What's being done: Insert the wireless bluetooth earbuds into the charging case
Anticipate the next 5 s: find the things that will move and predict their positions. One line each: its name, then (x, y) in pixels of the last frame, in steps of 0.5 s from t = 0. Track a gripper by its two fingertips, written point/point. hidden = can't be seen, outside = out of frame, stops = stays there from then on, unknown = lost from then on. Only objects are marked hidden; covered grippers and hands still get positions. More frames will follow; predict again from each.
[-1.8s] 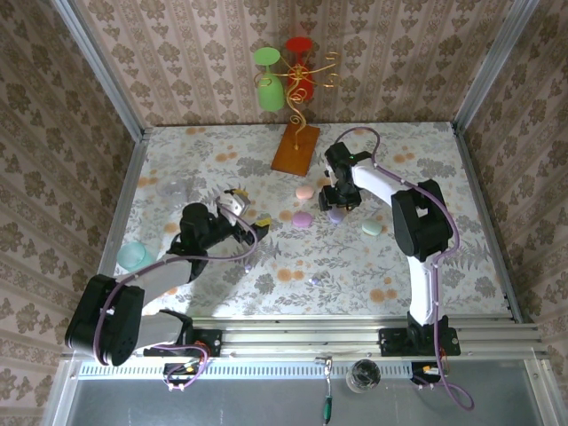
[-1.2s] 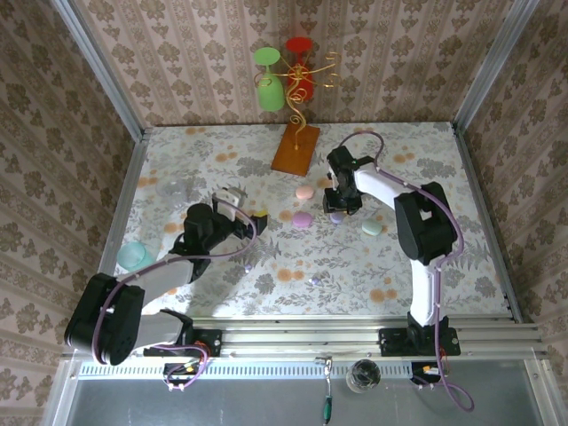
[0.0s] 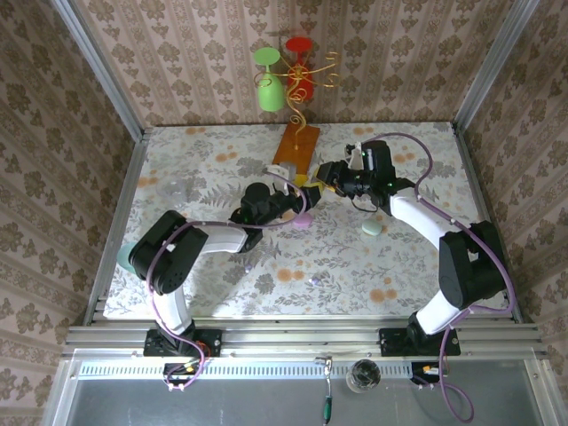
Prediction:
robot's left gripper: (308, 177)/(321, 184) (314, 179)/(320, 182) (314, 177)/(318, 180) (310, 180)/(314, 183) (311, 187)/(313, 188) (312, 187)/(313, 188) (312, 184)/(313, 184) (305, 175)/(312, 178) (297, 174)/(309, 189) (304, 179)/(312, 193) (306, 180)/(312, 192)
robot's right gripper: (316, 174)/(322, 180) (314, 173)/(320, 179) (315, 171)/(320, 177) (316, 167)/(328, 178) (326, 174)/(333, 177) (318, 179)/(319, 181) (318, 178)/(318, 180) (320, 172)/(320, 176) (321, 175)/(322, 179) (313, 177)/(313, 182) (311, 178)/(312, 183)

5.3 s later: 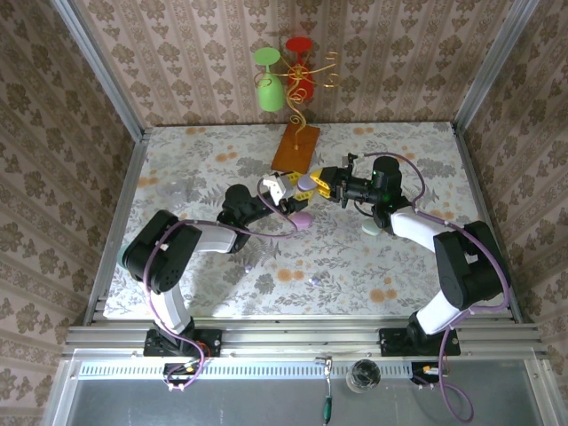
lavender charging case: (307, 182) (301, 185) (290, 191) (289, 201) (286, 200) (285, 203) (282, 202) (278, 198) (273, 194) stops
robot's left gripper: (306, 178)/(313, 191) (307, 181)/(312, 191) (291, 191)/(294, 200) (290, 200)/(291, 210) (288, 201)/(290, 211) (288, 206)/(289, 216) (280, 200)/(281, 211) (274, 195)/(276, 205) stops
robot's right gripper: (311, 177)/(312, 182) (311, 172)/(313, 186) (315, 183)/(328, 182) (294, 210)/(309, 191) (294, 205)/(310, 188) (295, 195)/(313, 180) (302, 199)/(319, 185) (325, 238)/(340, 245) (318, 273)/(328, 281) (310, 276)/(318, 282) (306, 274)/(311, 277)

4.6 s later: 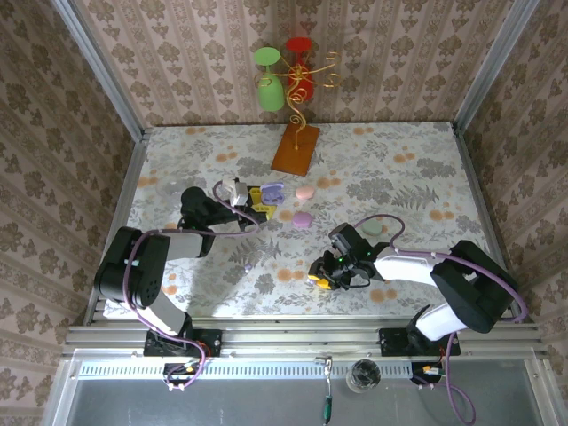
lavender charging case: (272, 193) (272, 193) (274, 196) (278, 203) (290, 212) (298, 217) (301, 217) (301, 217) (300, 217) (299, 215) (297, 213)
purple earbud: (314, 281) (310, 280) (311, 276) (320, 265) (319, 240) (314, 226) (311, 223) (307, 222) (305, 221) hidden hidden
robot's left gripper: (273, 196)/(275, 206) (273, 196)/(275, 206) (273, 195)/(275, 206) (279, 205)/(281, 214) (289, 215)/(291, 224) (297, 218)/(299, 228) (301, 219)/(302, 229) (301, 220)/(302, 229) (301, 220)/(302, 230) (301, 221)/(302, 230) (298, 216)/(299, 225)
robot's right gripper: (310, 276)/(317, 282) (306, 274)/(311, 277) (310, 272)/(315, 274) (323, 261)/(328, 262) (322, 235)/(327, 236) (316, 216)/(321, 217) (314, 216)/(319, 216) (310, 216)/(315, 216) (308, 218)/(313, 218) (304, 219)/(312, 219) (301, 217)/(313, 216)

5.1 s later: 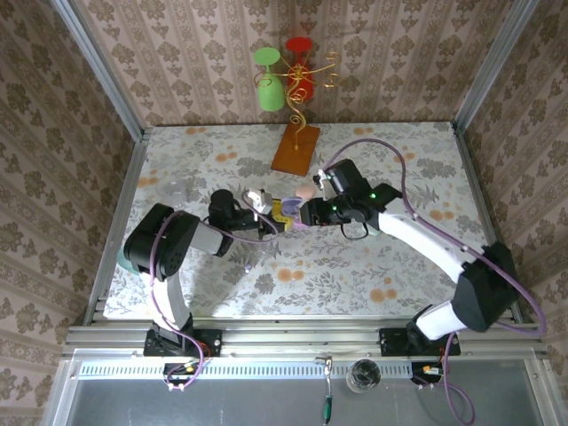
lavender charging case: (292, 208) (259, 175) (241, 148) (239, 147) (237, 145) (236, 144) (235, 144) (235, 144) (237, 145) (238, 146) (246, 153)
purple earbud: (296, 211) (263, 178) (247, 152) (244, 150) (242, 149) (242, 148) (241, 147) (240, 147) (242, 149) (243, 150) (252, 156)
purple earbud: (248, 267) (248, 267) hidden hidden hidden hidden hidden (267, 259) (268, 261) (268, 262) (279, 255)
robot's left gripper: (291, 209)/(293, 219) (259, 177)/(264, 185) (243, 152)/(249, 159) (238, 148)/(244, 155) (238, 150)/(245, 156) (238, 149)/(244, 156) (237, 148)/(243, 155) (237, 148)/(243, 155) (239, 149)/(245, 156) (239, 150)/(246, 157) (246, 153)/(252, 160)
robot's right gripper: (303, 217)/(315, 216) (292, 227)/(304, 226) (248, 262)/(264, 253) (239, 270)/(254, 256) (252, 267)/(265, 253) (259, 262)/(274, 249) (259, 256)/(273, 248) (265, 250)/(275, 247) (262, 256)/(270, 253) (264, 258)/(269, 256) (274, 252)/(278, 250)

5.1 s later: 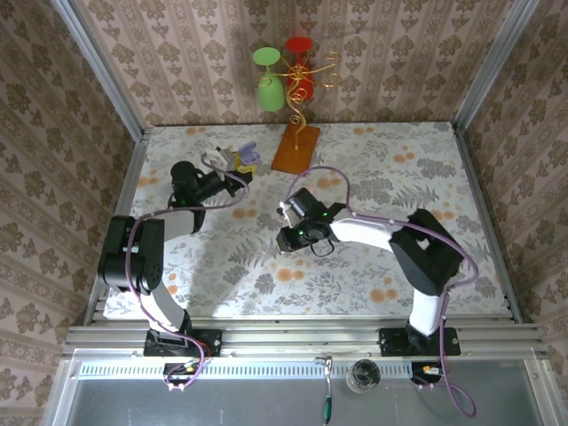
lavender charging case: (248, 154) (280, 181) (292, 192) (288, 199) (288, 205) (288, 212) (288, 212) (285, 208) (282, 205) (280, 202) (278, 200)
purple earbud: (254, 157) hidden hidden hidden hidden hidden hidden (288, 210) (286, 209) (285, 207) (283, 205)
purple earbud: (281, 253) hidden hidden hidden hidden (326, 256) stops
robot's left gripper: (249, 157)/(256, 165) (278, 181)/(282, 190) (290, 192)/(294, 201) (286, 199)/(291, 207) (287, 199)/(291, 208) (289, 212)/(290, 221) (287, 216)/(289, 225) (287, 217)/(288, 227) (279, 205)/(281, 213) stops
robot's right gripper: (280, 245)/(284, 243) (301, 202)/(305, 200) (308, 198)/(312, 197) (323, 247)/(327, 246) (316, 242)/(336, 239) (296, 221)/(314, 200) (295, 210)/(313, 191) (294, 204)/(314, 186) (328, 209)/(346, 206) (323, 248)/(338, 249) (317, 249)/(329, 249)

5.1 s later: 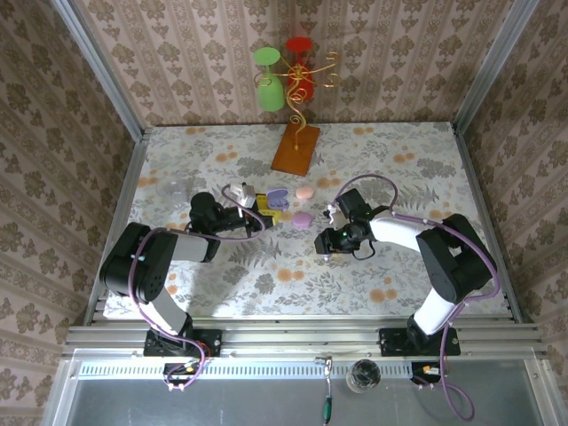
robot's right gripper: (317, 250)/(328, 250) (321, 254)/(327, 253) (324, 241)/(327, 241) (301, 202)/(305, 202) (284, 199)/(287, 198) (282, 204)/(286, 203) (280, 206)/(285, 205) (283, 198)/(297, 195) (274, 183)/(286, 181) (280, 196)/(299, 194) (283, 189)/(293, 199)

